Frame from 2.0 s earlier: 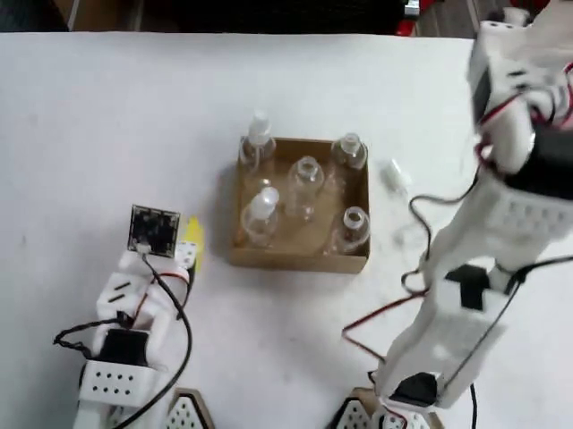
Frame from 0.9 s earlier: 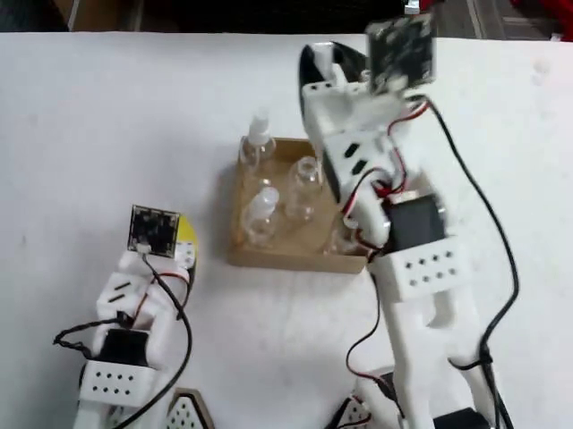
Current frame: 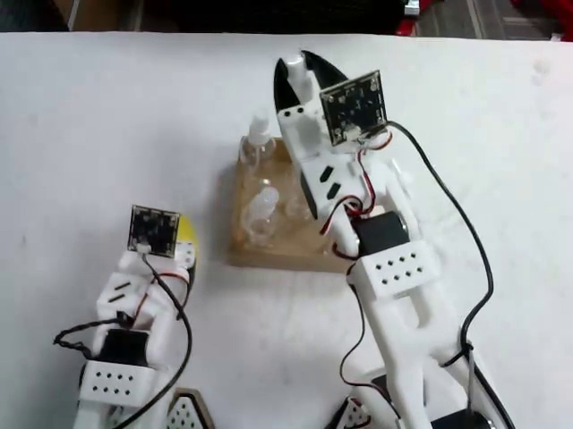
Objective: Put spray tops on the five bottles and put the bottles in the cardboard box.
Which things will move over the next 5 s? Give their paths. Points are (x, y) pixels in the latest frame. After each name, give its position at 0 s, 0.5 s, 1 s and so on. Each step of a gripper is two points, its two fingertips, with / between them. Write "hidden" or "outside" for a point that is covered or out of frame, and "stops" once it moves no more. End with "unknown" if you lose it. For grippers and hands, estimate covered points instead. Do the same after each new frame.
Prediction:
white spray top: (300, 80) (299, 92) (305, 117) (312, 145) (309, 171) stops
right gripper: (281, 58)/(303, 51) (281, 72)/(303, 64) (290, 98)/(309, 92) (301, 117)/(324, 110) (317, 102)/(360, 89) (414, 100)/(457, 100) (420, 120)/(455, 122) (404, 146)/(429, 148) (398, 153)/(415, 155) (438, 91)/(456, 95) (443, 55)/(465, 57)

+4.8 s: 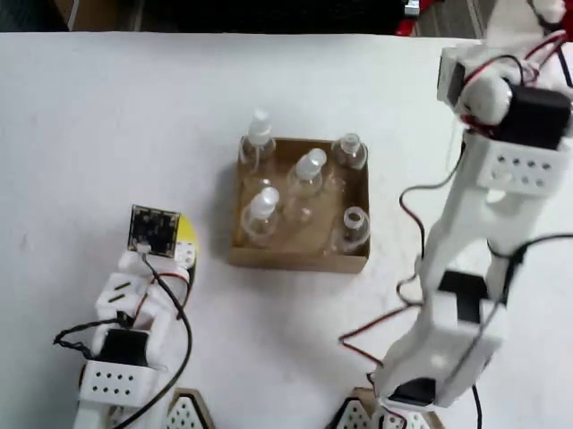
white spray top: hidden (415, 76) (384, 47) (374, 48) (365, 71) (354, 105) (354, 128) (353, 146) stops
right gripper: (464, 59)/(484, 63) (411, 49)/(435, 49) (377, 26)/(400, 28) (366, 31)/(387, 33) (355, 56)/(375, 57) (346, 89)/(368, 88) (348, 103)/(378, 101) (361, 124)/(398, 123) (415, 172)/(451, 178) (449, 220)/(480, 216) (453, 253)/(473, 229)

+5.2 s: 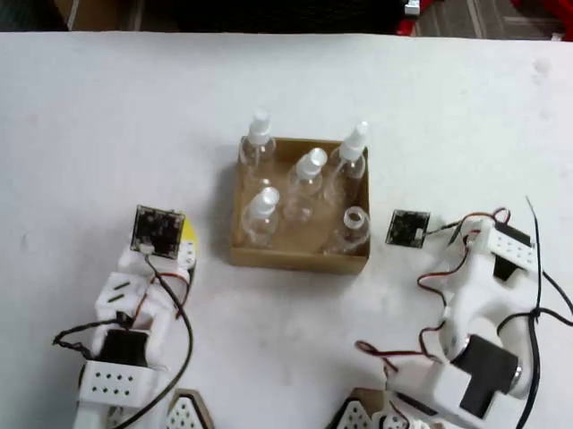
white spray top: (452, 259) hidden hidden hidden hidden hidden hidden hidden (389, 82) (360, 100) (355, 119)
right gripper: (457, 257)/(472, 234) (459, 256)/(474, 236) (475, 229)/(488, 223) (472, 221)/(486, 216) (465, 215)/(479, 214) (482, 180)/(496, 182) (501, 143)/(521, 146) (462, 109)/(487, 107) (387, 69)/(415, 61) (341, 84)/(368, 73) (338, 103)/(362, 94)

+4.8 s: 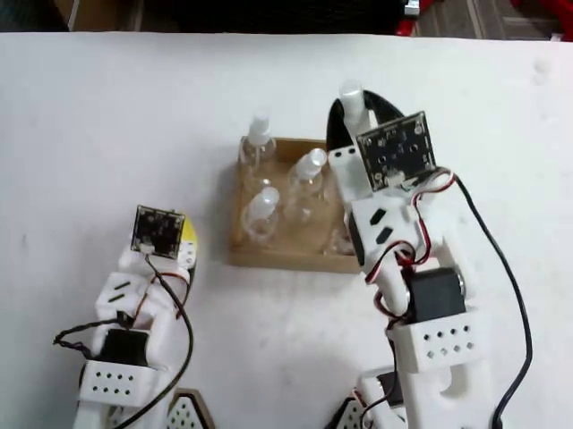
white spray top: (355, 114) (354, 126) (350, 157) (353, 193) (358, 219) stops
left gripper: (175, 213)/(183, 213) (175, 213)/(183, 213) (175, 213)/(183, 213) (175, 213)/(183, 213) (175, 213)/(183, 213) (167, 207)/(175, 208) (140, 195)/(148, 196) (153, 240)/(161, 241) (166, 285)/(174, 287) stops
right gripper: (338, 98)/(364, 89) (337, 110)/(360, 101) (333, 143)/(356, 135) (338, 176)/(361, 171) (343, 183)/(377, 173) (395, 178)/(426, 172) (402, 217)/(413, 217) (394, 249)/(404, 249) (386, 281)/(396, 282) (385, 299)/(394, 301) (385, 299)/(394, 301)

